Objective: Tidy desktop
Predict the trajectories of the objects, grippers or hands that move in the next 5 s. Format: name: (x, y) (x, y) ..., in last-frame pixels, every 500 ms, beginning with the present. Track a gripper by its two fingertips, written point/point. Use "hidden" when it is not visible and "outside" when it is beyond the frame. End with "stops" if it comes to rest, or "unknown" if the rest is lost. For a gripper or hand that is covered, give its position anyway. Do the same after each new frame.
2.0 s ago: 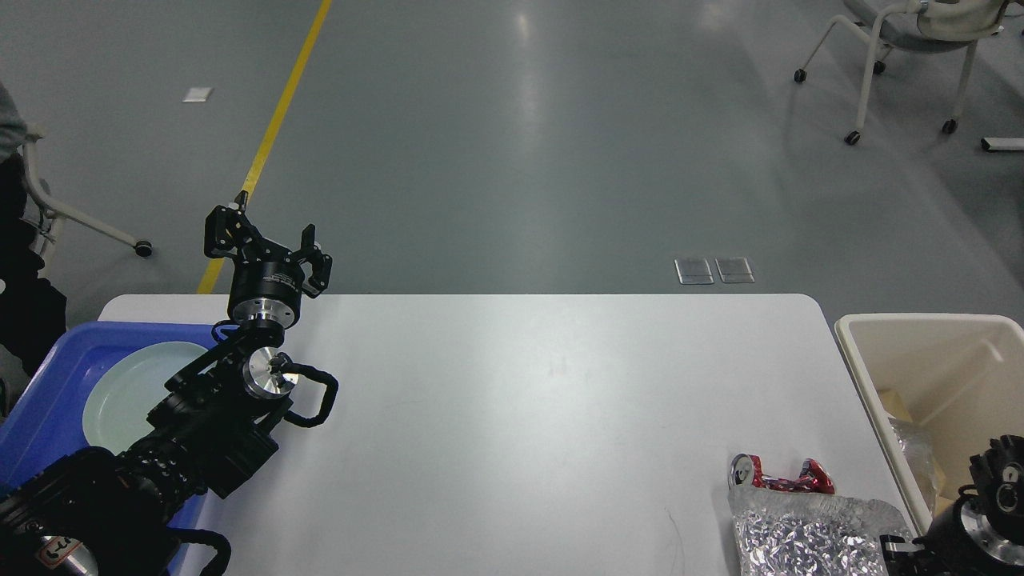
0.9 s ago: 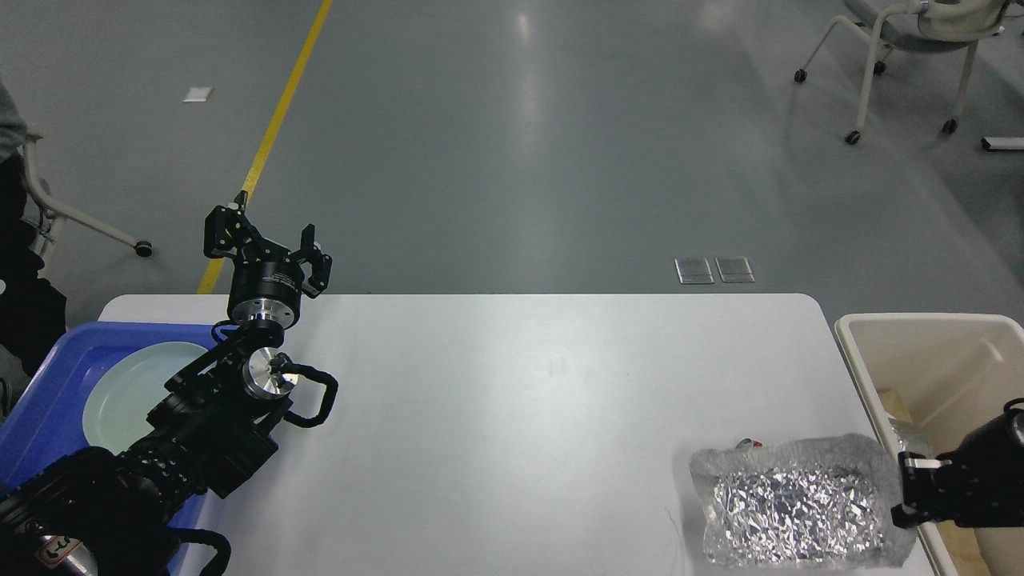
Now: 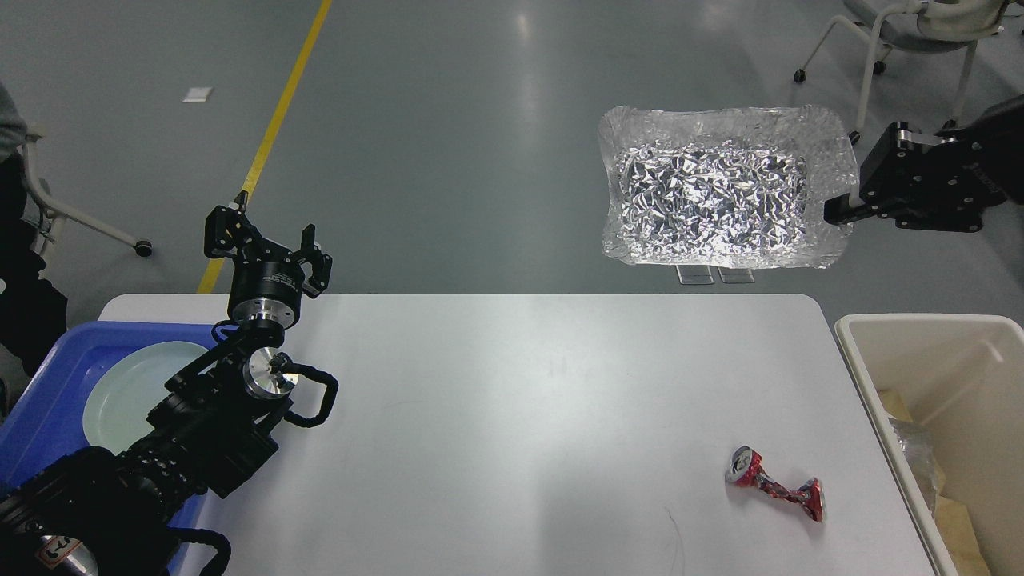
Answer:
aluminum foil tray: (728, 187) (874, 299) (978, 367) (968, 480) (963, 530) (963, 540) (964, 547) stops
crushed red can: (778, 483) (778, 483) (778, 483) (778, 483) (778, 483) (778, 483) (778, 483) (778, 483) (778, 483) (775, 487) (751, 404)
robot's right gripper: (822, 207)/(822, 207) (954, 301)/(954, 301) outside outside (858, 282)/(935, 305) (773, 199)/(842, 235) (793, 441)/(866, 459) (800, 462)/(861, 475) (791, 493)/(834, 505) (806, 502)/(806, 502) (784, 433)/(784, 433)

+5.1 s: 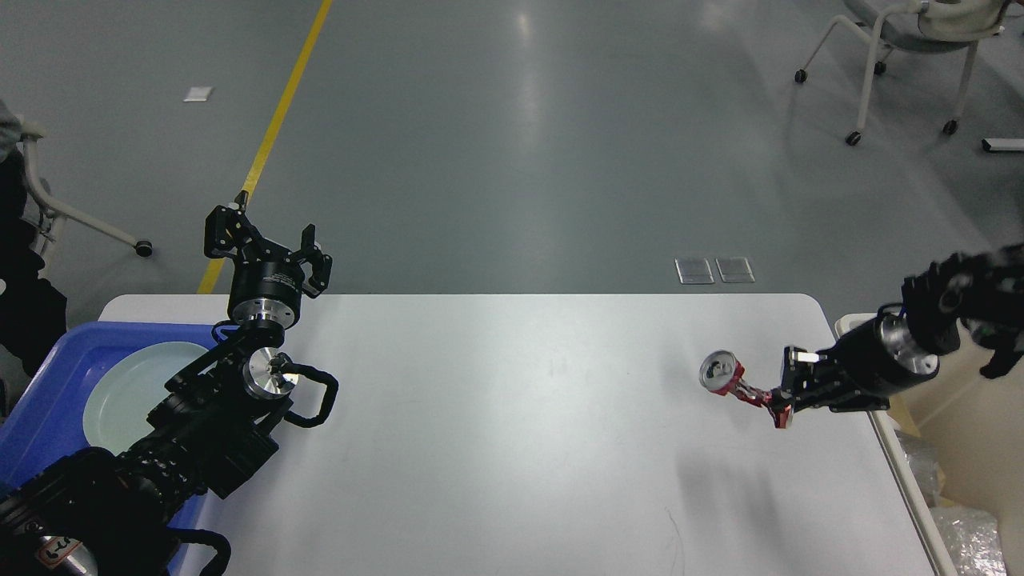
crushed red can: (747, 389) (755, 37) hidden hidden (1016, 411) hidden hidden hidden hidden hidden hidden
robot's right gripper: (779, 402)/(779, 402) (786, 57)/(786, 57) outside (905, 344)/(905, 344) (993, 380)/outside (945, 349)/outside (827, 212)/(892, 243) (713, 60)/(753, 117) (662, 34)/(655, 105) (635, 62)/(613, 130) (610, 99)/(573, 158)

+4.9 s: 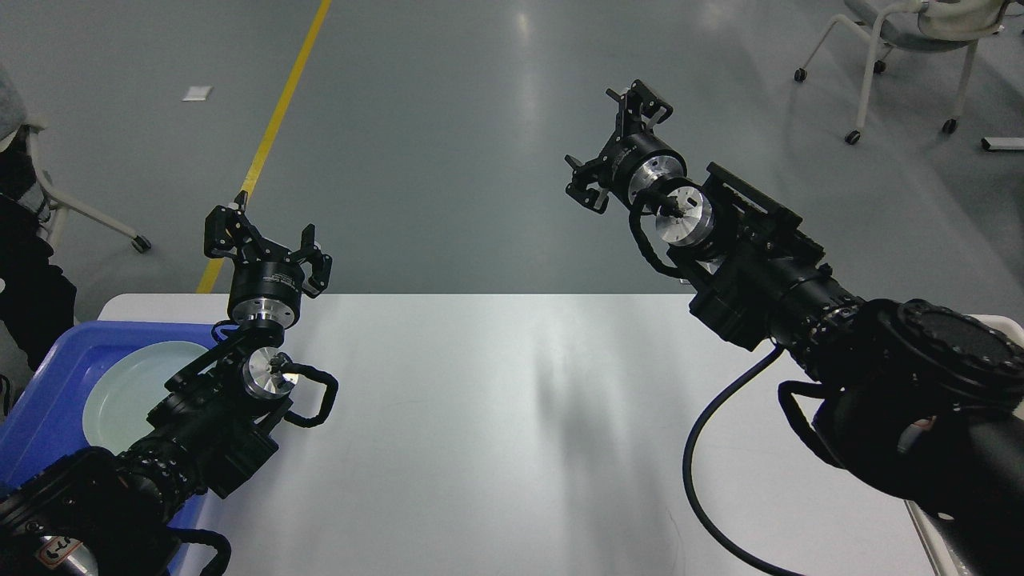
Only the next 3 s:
robot's right gripper: (612, 96)/(575, 155) (605, 150)/(566, 202) (625, 183)/(588, 232) (641, 237)/(605, 284) stops

